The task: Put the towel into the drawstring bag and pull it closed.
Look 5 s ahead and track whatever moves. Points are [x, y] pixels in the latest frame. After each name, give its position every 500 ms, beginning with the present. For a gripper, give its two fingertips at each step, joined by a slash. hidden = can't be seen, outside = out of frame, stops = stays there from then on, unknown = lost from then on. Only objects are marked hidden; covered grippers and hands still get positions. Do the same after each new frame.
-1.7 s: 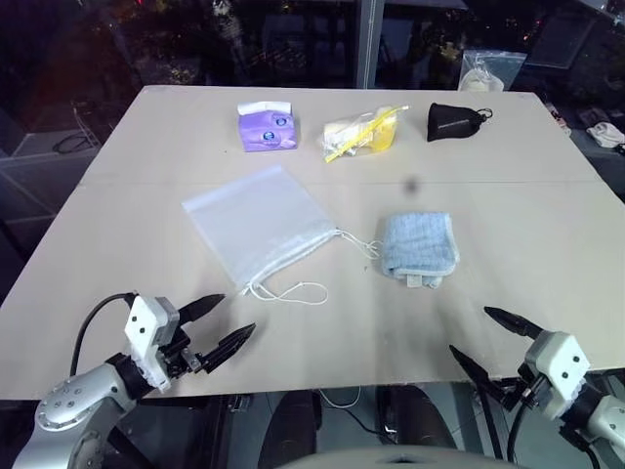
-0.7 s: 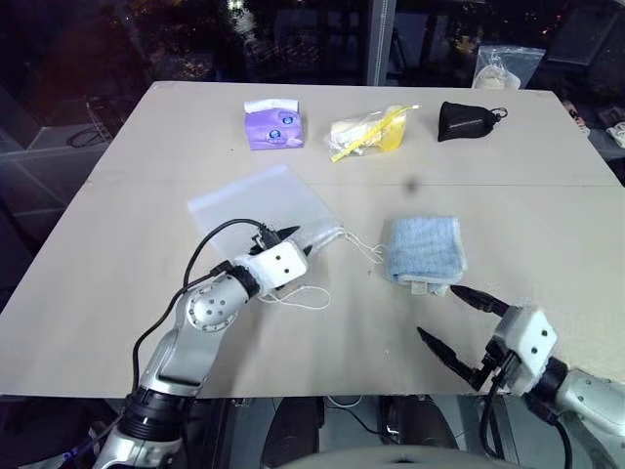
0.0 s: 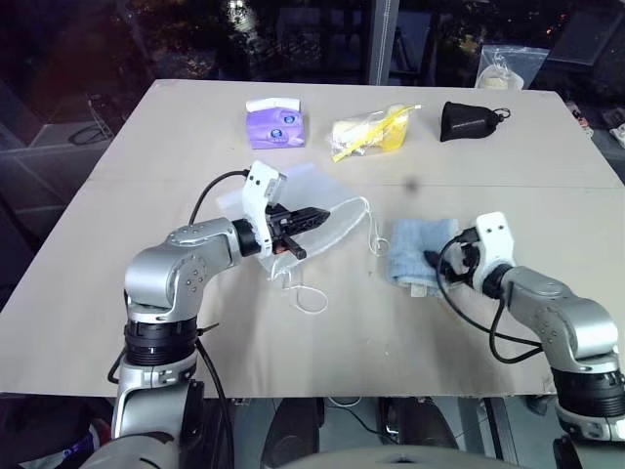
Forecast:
light blue folded towel: [428, 254] [384, 261] [351, 257] [330, 239] [317, 236] [315, 241] [326, 244] [352, 249] [353, 243] [350, 241] [342, 226]
translucent white drawstring bag: [290, 215] [302, 214] [304, 201] [286, 183] [273, 192] [274, 201] [295, 201] [328, 203] [326, 196] [333, 194] [322, 196]
left gripper: [330, 212]/[330, 215] [342, 211]/[342, 214] [348, 221]/[348, 224] [344, 238]/[344, 242] [335, 234]/[335, 238] [326, 226]/[326, 229] [339, 229]/[339, 232] [360, 236]/[360, 240] [354, 237]/[354, 240] [340, 215]/[340, 218] [341, 220]/[341, 223]
right gripper: [424, 253]/[451, 249] [385, 257]/[404, 252] [355, 252]/[366, 247] [342, 240]/[347, 236] [335, 244]/[346, 237] [330, 248]/[344, 239] [335, 238]/[342, 232] [360, 239]/[365, 233] [360, 249]/[373, 236] [356, 263]/[380, 240] [349, 251]/[358, 244]

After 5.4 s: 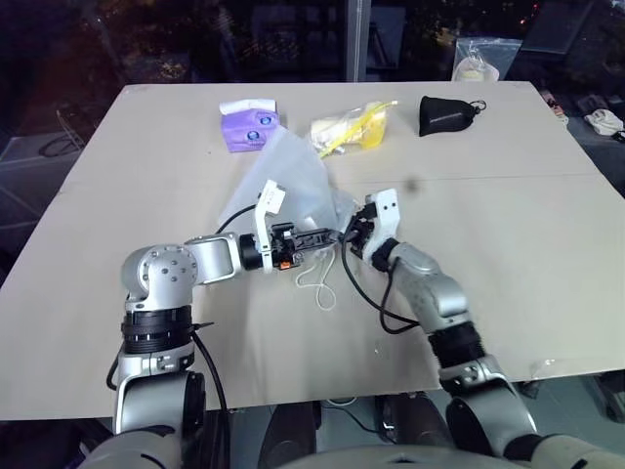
light blue folded towel: [321, 221] [311, 222] [318, 221] [312, 226] [314, 225] [334, 222] [335, 221] [341, 221] [319, 205] [282, 180] [212, 154]
translucent white drawstring bag: [284, 195] [279, 200] [282, 199] [300, 192] [301, 192] [319, 193] [310, 191] [315, 191] [298, 185] [269, 175] [210, 165]
left gripper: [341, 234]/[341, 237] [345, 234]/[345, 237] [320, 193]/[320, 195] [319, 198]/[319, 200] [316, 197]/[316, 199] [310, 187]/[315, 199] [300, 219]/[306, 233] [314, 242]/[317, 247] [256, 208]/[259, 211] [164, 153]/[167, 156] [81, 106]/[84, 108]
right gripper: [336, 232]/[343, 226] [325, 253]/[342, 235] [369, 233]/[388, 223] [342, 224]/[359, 215] [363, 214]/[367, 211] [410, 199]/[414, 197] [413, 195]/[417, 193] [420, 195]/[424, 193] outside outside outside

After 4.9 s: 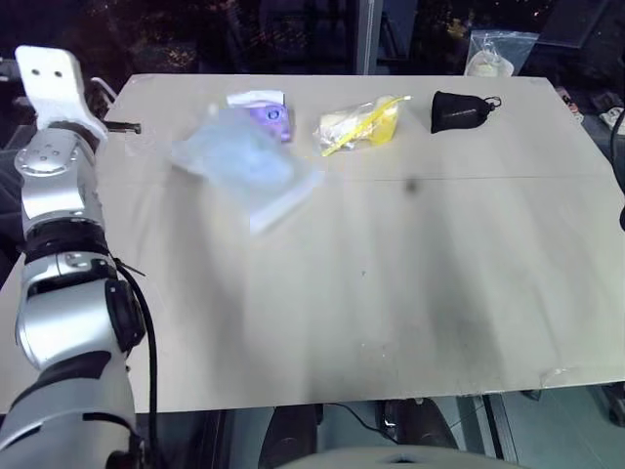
light blue folded towel: [252, 159] [265, 179] [332, 211] [340, 223] [329, 221] [323, 220] [333, 202] [346, 123] [355, 136] [365, 149] [362, 201]
translucent white drawstring bag: [245, 167] [255, 187] [312, 214] [327, 225] [326, 225] [326, 225] [332, 202] [343, 115] [353, 129] [363, 144] [360, 197]
left gripper: [90, 109]/[93, 112] [175, 125]/[177, 129] [292, 150]/[292, 154] [278, 180]/[278, 183] [246, 176]/[246, 179] [230, 175]/[231, 178] [213, 135]/[215, 138] [143, 6]/[146, 8] [128, 37]/[131, 40] [113, 68]/[116, 71] [223, 171]/[229, 179]
right gripper: outside outside [414, 216]/[448, 196] [408, 245]/[436, 220] [385, 276]/[404, 241] [367, 283]/[383, 245] [406, 208]/[409, 205] [487, 57]/[491, 52] outside outside outside

